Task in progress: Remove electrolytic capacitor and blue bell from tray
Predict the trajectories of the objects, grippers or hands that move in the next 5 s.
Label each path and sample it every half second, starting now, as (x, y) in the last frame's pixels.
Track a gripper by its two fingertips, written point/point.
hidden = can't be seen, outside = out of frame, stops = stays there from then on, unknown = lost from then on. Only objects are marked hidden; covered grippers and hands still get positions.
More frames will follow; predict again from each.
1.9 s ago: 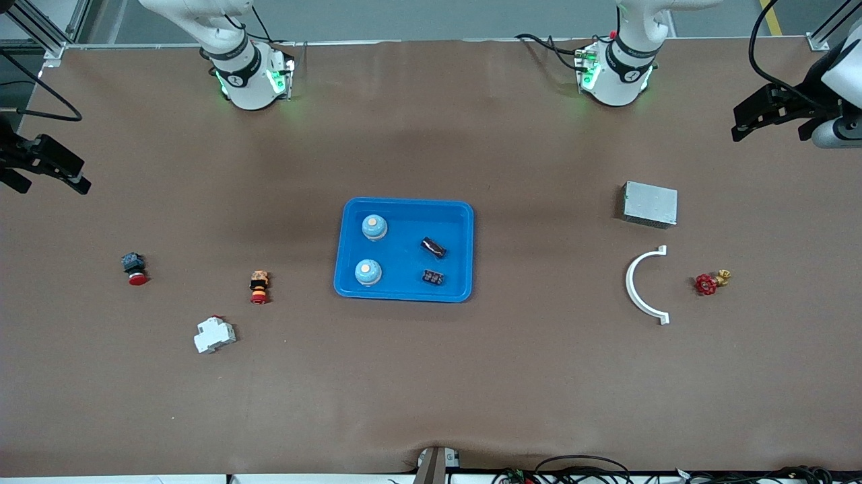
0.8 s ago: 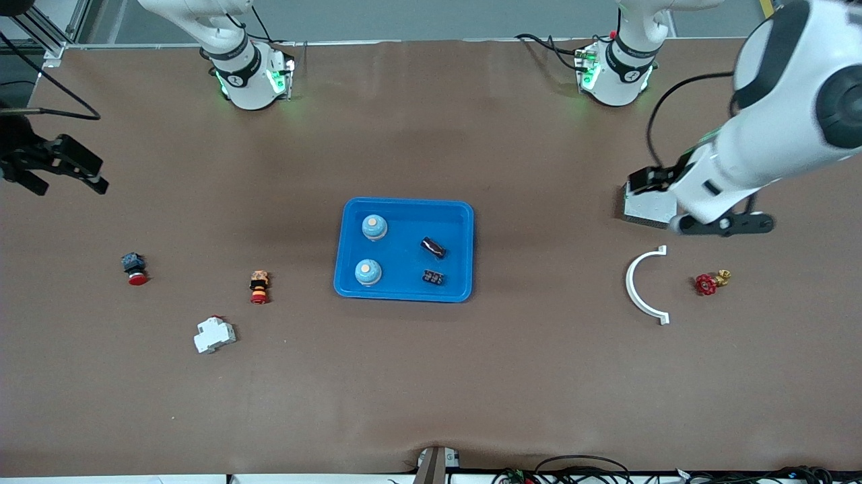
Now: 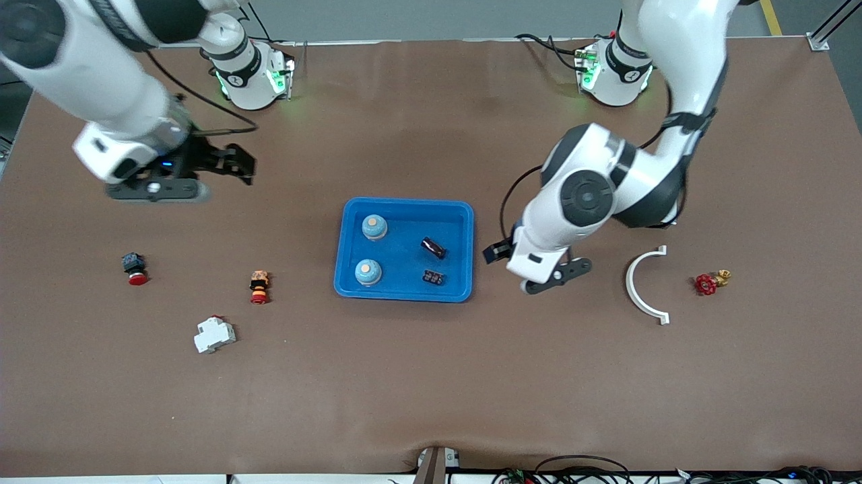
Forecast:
dark brown cylindrical capacitor: (434, 247) (434, 247) (434, 247) (434, 247) (433, 247) (449, 247) (487, 250) (545, 259) (597, 266) (628, 263) (659, 260)
robot's left gripper: (497, 256)/(535, 242) (444, 265)/(468, 245) (431, 264)/(452, 243) (428, 265)/(447, 246) (433, 257)/(441, 249) (441, 255)/(449, 247) (498, 262)/(506, 252) (559, 273)/(566, 262) (598, 275)/(606, 266) (625, 274)/(634, 265) (656, 272)/(666, 264)
robot's right gripper: (194, 181)/(244, 180) (280, 170)/(326, 174) (298, 175)/(342, 178) (297, 174)/(342, 177) (301, 186)/(346, 187) (316, 195)/(358, 196) (340, 211)/(379, 210) (346, 222)/(383, 221) (345, 227)/(381, 225) stops

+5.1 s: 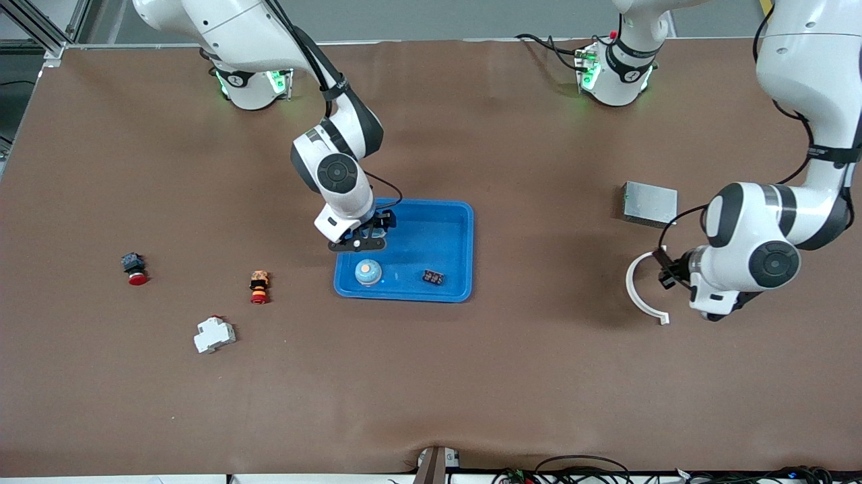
blue bell: hidden hidden hidden hidden hidden (273, 211) (219, 214) (195, 232) (195, 247) (200, 255) (202, 257)
robot's left gripper: (667, 271)/(677, 264) (672, 270)/(683, 264) (675, 266)/(685, 261) (676, 266)/(686, 261) (675, 267)/(689, 259) (674, 276)/(706, 258) (660, 276)/(692, 257) (589, 266)/(620, 244) (517, 256)/(543, 231) (451, 267)/(468, 241) (431, 279)/(444, 254)
robot's right gripper: (351, 230)/(385, 228) (355, 227)/(388, 224) (356, 228)/(389, 225) (362, 230)/(387, 228) (361, 226)/(384, 224) (293, 210)/(321, 201) (200, 220)/(227, 208) (182, 237)/(206, 224) (192, 254)/(213, 241) (193, 263)/(214, 251) (191, 266)/(214, 252)

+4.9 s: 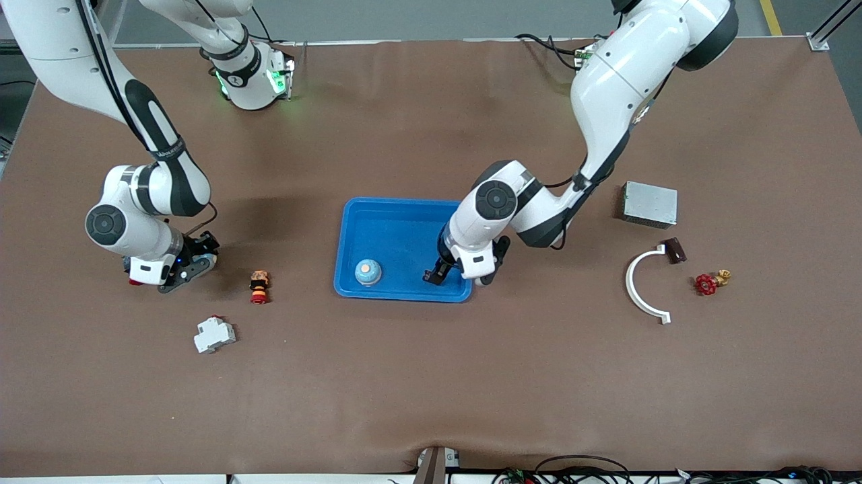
small black capacitor: (432, 278) (432, 278) (433, 277) (440, 278) (472, 279) (532, 289) (592, 295) (607, 297) stops
robot's left gripper: (434, 277)/(448, 252) (431, 284)/(443, 260) (432, 280)/(440, 265) (434, 284)/(440, 273) (468, 282)/(474, 270) (528, 292)/(535, 279) (593, 296)/(600, 284) (609, 293)/(617, 283) (605, 302)/(619, 285) (632, 310)/(662, 286) (674, 282)/(714, 262)
robot's right gripper: (193, 265)/(214, 252) (178, 263)/(208, 244) (179, 243)/(216, 230) (260, 236)/(301, 234) (319, 258)/(357, 260) (345, 272)/(381, 274) (348, 275)/(383, 276) (354, 270)/(389, 271) (353, 269)/(387, 269) (359, 269)/(384, 269) (357, 264)/(381, 263)

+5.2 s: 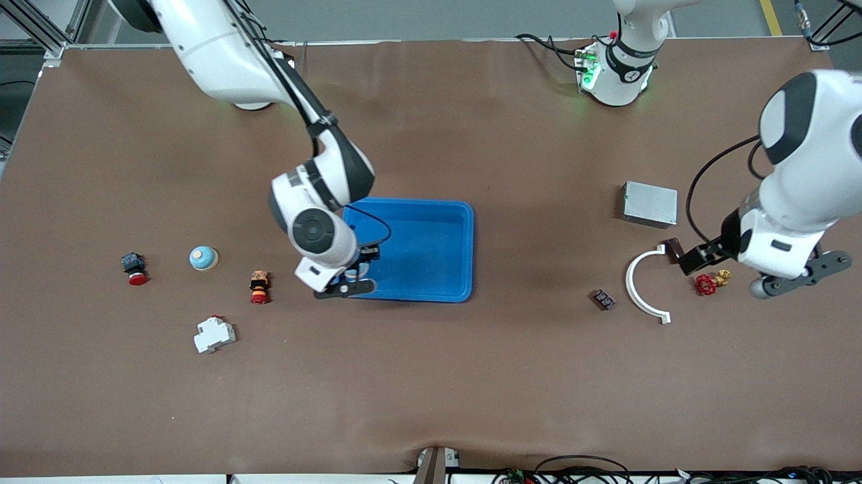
blue bell: (356, 269) (268, 286) (187, 299) (174, 305) (162, 312) stops
robot's left gripper: (686, 270)/(731, 252) (729, 218)/(786, 208) (744, 161)/(805, 154) (739, 139)/(799, 132) stops
robot's right gripper: (341, 263)/(366, 259) (251, 290)/(276, 277) (173, 306)/(195, 288) (152, 318)/(172, 299) (149, 322)/(168, 302) (152, 321)/(171, 300) (148, 312)/(172, 284) (140, 249)/(174, 226) (129, 192)/(172, 178) (112, 171)/(159, 166) (104, 192)/(151, 194)

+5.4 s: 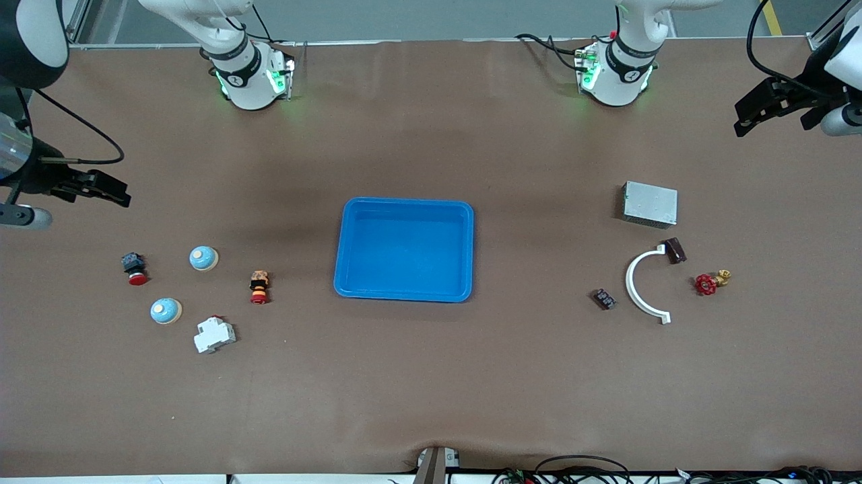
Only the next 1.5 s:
robot's right gripper: (80, 198)/(129, 202) (60, 194)/(113, 198) (49, 180)/(103, 184) (42, 177)/(98, 182)

